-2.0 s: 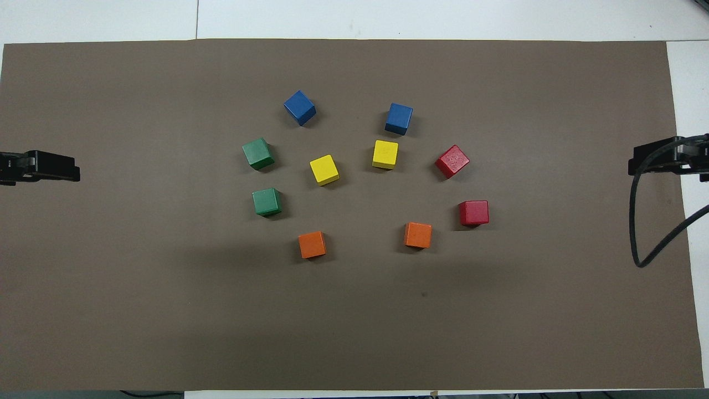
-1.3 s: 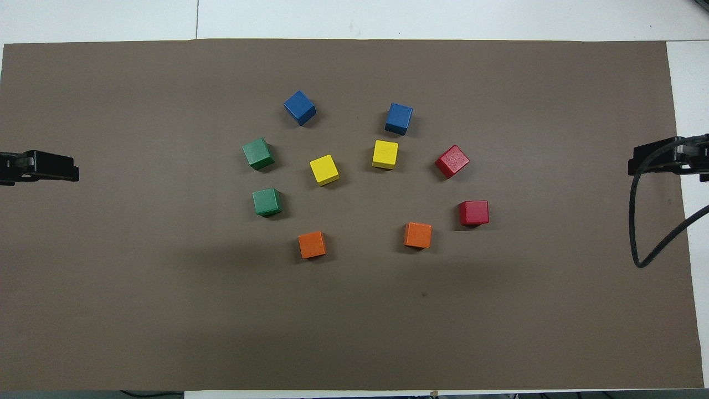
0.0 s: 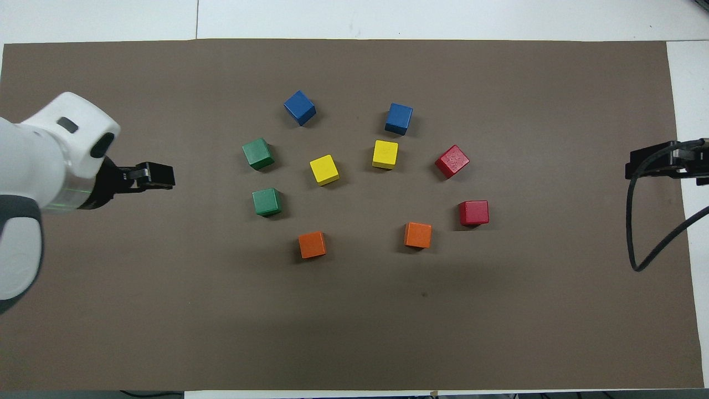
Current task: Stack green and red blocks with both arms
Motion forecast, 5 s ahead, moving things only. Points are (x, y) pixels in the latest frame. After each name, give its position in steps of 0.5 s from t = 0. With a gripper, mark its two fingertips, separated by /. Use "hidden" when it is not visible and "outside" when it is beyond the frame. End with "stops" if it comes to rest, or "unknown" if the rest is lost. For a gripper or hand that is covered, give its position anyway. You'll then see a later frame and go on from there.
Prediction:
green block: (266, 202) (266, 202) (266, 202) (266, 202) hidden hidden hidden (136, 181) (105, 189) (89, 197) (96, 199)
red block: (474, 213) (474, 213) (474, 213) (474, 213) (474, 213) (474, 213) (474, 213) (474, 213) (509, 186) (553, 164) (562, 165)
robot's left gripper: (167, 181)/(112, 191) (233, 193)/(186, 203) (262, 187)/(221, 197) (281, 195)/(242, 203) (294, 205)/(256, 211) (288, 204)/(258, 209) (279, 201)/(256, 204) (200, 181)/(176, 185) (110, 201)/(85, 202) (105, 207)/(81, 208) (109, 206)/(87, 207)
robot's right gripper: (698, 178)/(631, 172) (652, 179)/(586, 174) (553, 171)/(497, 167) (513, 175)/(467, 169) (505, 200)/(463, 194) (501, 207)/(461, 202) (498, 206)/(459, 201) (489, 211)/(458, 208) (510, 190)/(487, 190) (568, 161)/(544, 163) (572, 164)/(550, 167)

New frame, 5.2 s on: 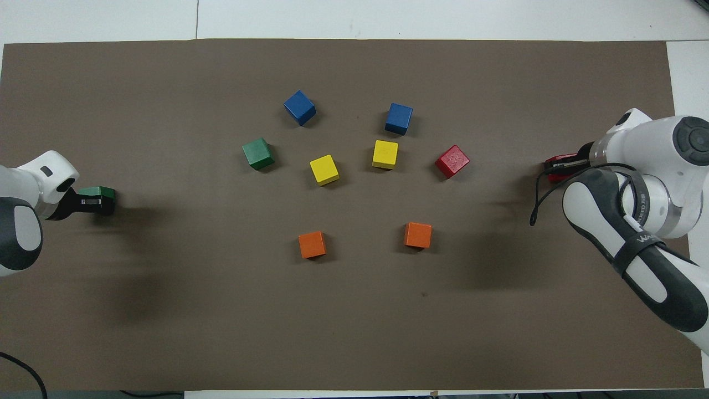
green block: (258, 153) (258, 153) (258, 153) (258, 153) (258, 153) (258, 153) (258, 154) (259, 155) (256, 154) (176, 140) (78, 162)
red block: (452, 161) (452, 161) (452, 161) (452, 161) (452, 161) (452, 161) (452, 161) (452, 161) (451, 163) (450, 164) (479, 161)
robot's left gripper: (110, 206)/(87, 207) (112, 206)/(76, 204) (92, 175)/(49, 171) (177, 143)/(133, 152) (239, 129)/(202, 147) (258, 129)/(225, 150) (269, 140)/(237, 161) (272, 149)/(246, 166) (269, 151)/(251, 163) (194, 138)/(171, 147) (87, 168)/(61, 169)
robot's right gripper: (570, 166)/(549, 169) (570, 167)/(547, 170) (585, 154)/(545, 159) (526, 140)/(480, 147) (483, 151)/(440, 145) (478, 154)/(439, 142) (480, 159)/(444, 141) (473, 164)/(440, 143) (469, 165)/(437, 145) (463, 166)/(440, 150) (483, 162)/(462, 154)

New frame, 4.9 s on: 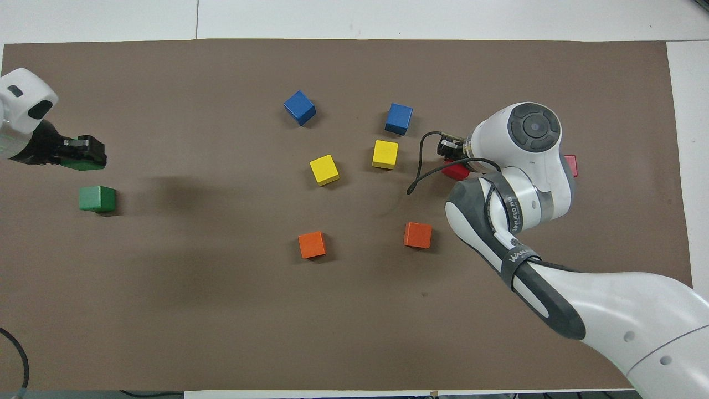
green block: (81, 156) (69, 182) (72, 186) (75, 189) (78, 192) stops
red block: (456, 166) (557, 142) (581, 148) (579, 154) (575, 158) stops
robot's left gripper: (101, 159)/(75, 162) (83, 186)/(58, 187) (91, 189)/(66, 192) (93, 191)/(69, 194) (96, 194)/(72, 198) (97, 195)/(74, 198) (102, 195)/(68, 199) (97, 189)/(55, 195) (74, 170)/(28, 175) (62, 167)/(9, 172) (64, 172)/(7, 180)
robot's right gripper: (470, 165)/(449, 156) (567, 141)/(540, 140) (593, 144)/(567, 145) (590, 153)/(565, 154) (585, 156)/(560, 157) (582, 161)/(557, 162) (582, 161)/(557, 162) (582, 160)/(558, 161) (582, 158)/(558, 159) (594, 156)/(553, 157) (593, 153)/(551, 155)

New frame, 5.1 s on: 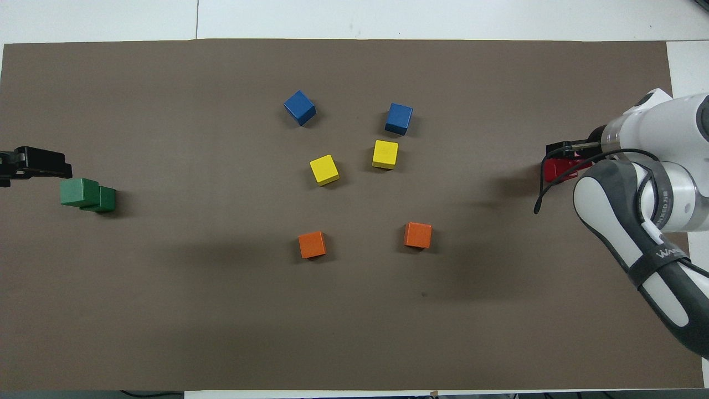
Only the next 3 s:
robot's left gripper: (65, 171)/(7, 179) (80, 171)/(21, 179) (79, 176)/(20, 183) (81, 178)/(23, 184) (90, 184)/(32, 189) (88, 186)/(29, 192) (83, 184)/(24, 190)
robot's right gripper: (594, 152)/(551, 153) (618, 146)/(561, 151) (652, 174)/(588, 177) (649, 174)/(585, 177) (653, 173)/(591, 174) (665, 169)/(603, 169) (670, 173)/(607, 172)

